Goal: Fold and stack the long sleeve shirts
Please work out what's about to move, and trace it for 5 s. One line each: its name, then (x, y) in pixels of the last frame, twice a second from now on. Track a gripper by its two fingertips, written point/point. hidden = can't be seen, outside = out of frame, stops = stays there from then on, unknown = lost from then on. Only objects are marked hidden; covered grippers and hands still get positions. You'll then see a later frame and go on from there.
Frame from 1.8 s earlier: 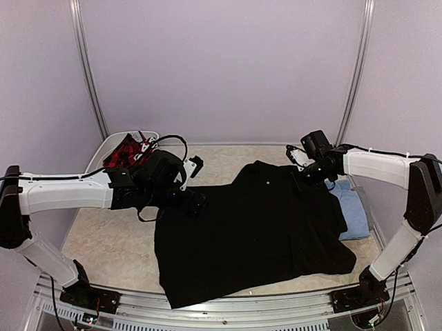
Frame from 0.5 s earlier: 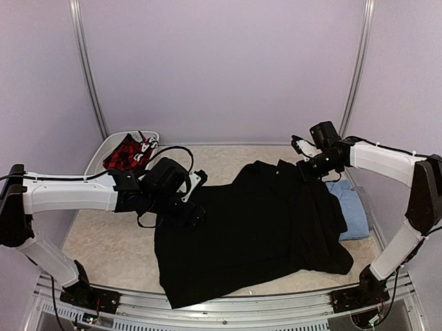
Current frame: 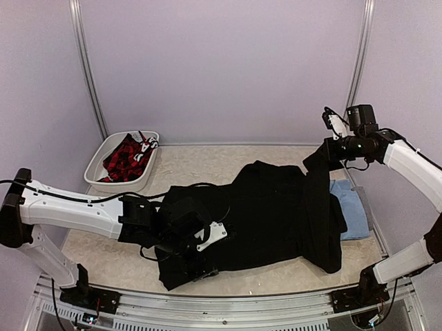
robot's left gripper: (206, 246)/(216, 273) (195, 266)/(202, 292) (191, 279)/(194, 295) (192, 287)/(193, 289) (200, 255)/(200, 255) (193, 248)/(195, 253) (185, 249)/(190, 262) (184, 255)/(186, 260) (183, 248)/(184, 250) (177, 237)/(181, 247) (171, 230)/(185, 250)
robot's right gripper: (320, 150)/(320, 150) (318, 154)/(318, 154) (320, 155)/(320, 155) (322, 155)/(322, 155) (324, 147)/(324, 147) (317, 139)/(317, 138) (319, 139)/(319, 139) (321, 138)/(321, 138) stops

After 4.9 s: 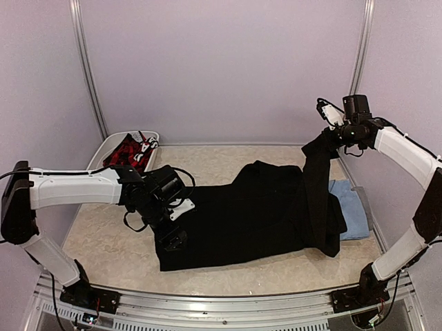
robot's left gripper: (171, 230)/(184, 249) (175, 239)/(190, 260) (181, 219)/(199, 238) (224, 165)/(239, 166) (252, 185)/(253, 168) (255, 192)/(250, 168) (259, 196)/(253, 170) (263, 184)/(259, 168) (261, 173)/(260, 172) (240, 146)/(240, 146) (249, 90)/(249, 90)
robot's right gripper: (323, 138)/(323, 138) (310, 140)/(310, 140) (291, 146)/(291, 146) (289, 158)/(289, 158) (289, 162)/(289, 162) (289, 160)/(289, 160) (289, 160)/(289, 160) (291, 159)/(291, 159) (290, 160)/(290, 160) (288, 165)/(289, 162) (298, 174)/(308, 168)

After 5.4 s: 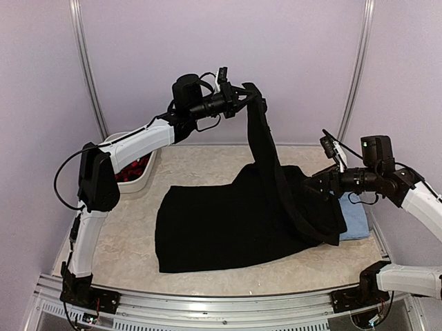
robot's left gripper: (255, 94)/(255, 94) (256, 99)/(256, 99) (258, 101)/(258, 101) (258, 101)/(258, 101) (259, 105)/(259, 105) (252, 105)/(252, 105) (247, 104)/(247, 104) (247, 104)/(247, 104) (249, 116)/(249, 116) (245, 133)/(245, 133) (237, 129)/(237, 129)
robot's right gripper: (301, 185)/(312, 178) (290, 215)/(306, 206) (297, 227)/(317, 217) (309, 231)/(320, 226) (327, 231)/(328, 231) (330, 230)/(340, 226) (322, 236)/(337, 230) (337, 234)/(338, 234) (340, 237)/(348, 234) (336, 235)/(351, 231) (323, 219)/(338, 217)

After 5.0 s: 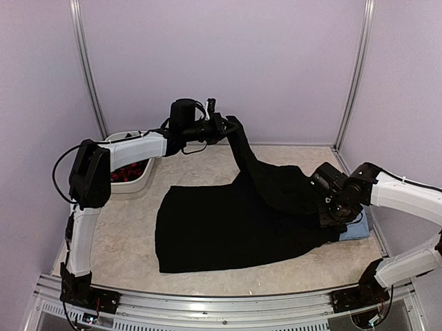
robot's left gripper: (238, 126)/(238, 126) (247, 116)/(247, 116) (239, 116)/(239, 116) (227, 139)/(227, 139) (224, 166)/(224, 166) (219, 176)/(219, 176) (210, 179)/(210, 179) (201, 213)/(202, 213) (187, 240)/(199, 241) (174, 236)/(201, 240) (170, 236)/(187, 230)
robot's right gripper: (322, 219)/(337, 217) (305, 214)/(317, 211) (317, 212)/(317, 212) (326, 212)/(326, 212) (311, 210)/(330, 211) (303, 211)/(321, 210) (301, 212)/(318, 210) (301, 215)/(318, 214) (299, 218)/(316, 216) (294, 215)/(310, 212) (289, 212)/(304, 209)

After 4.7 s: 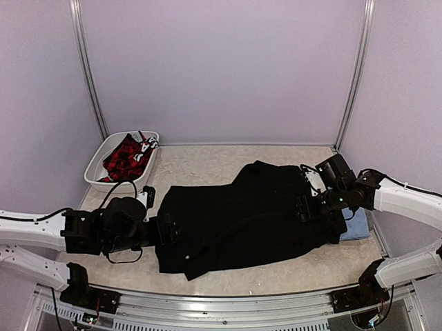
robot's left gripper: (164, 229)/(186, 225) (176, 249)/(189, 244) (176, 258)/(188, 253) (179, 258)/(190, 254) (180, 258)/(189, 254) (185, 256)/(189, 254) (188, 250)/(188, 250) (181, 226)/(181, 226) (171, 233)/(184, 230) (162, 222)/(183, 219) (178, 225)/(197, 223)
robot's right gripper: (291, 213)/(307, 210) (287, 214)/(303, 211) (287, 217)/(302, 214) (287, 218)/(302, 215) (287, 219)/(302, 216) (288, 222)/(302, 219) (288, 222)/(302, 219) (288, 222)/(303, 219) (289, 221)/(303, 217) (289, 207)/(305, 204) (284, 208)/(299, 203)

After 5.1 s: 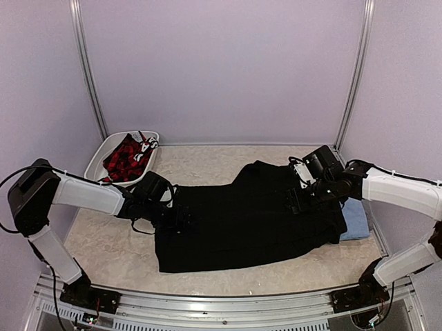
black long sleeve shirt: (246, 221) (234, 219) (222, 217) stops
robot's left gripper: (179, 225)/(197, 223) (162, 220)/(181, 218) (147, 218)/(170, 217) (155, 194)/(178, 191) (183, 215)/(203, 215) (186, 226)/(206, 225) (185, 227)/(205, 226) (185, 227)/(206, 227) (176, 190)/(196, 187) (171, 183)/(191, 179) (172, 188)/(192, 185)
robot's right gripper: (283, 205)/(299, 201) (283, 201)/(299, 196) (284, 206)/(301, 200) (286, 234)/(303, 228) (286, 249)/(305, 242) (287, 253)/(306, 248) (290, 244)/(309, 239) (292, 240)/(314, 235) (283, 189)/(304, 185) (267, 161)/(284, 159) (265, 164)/(279, 165)

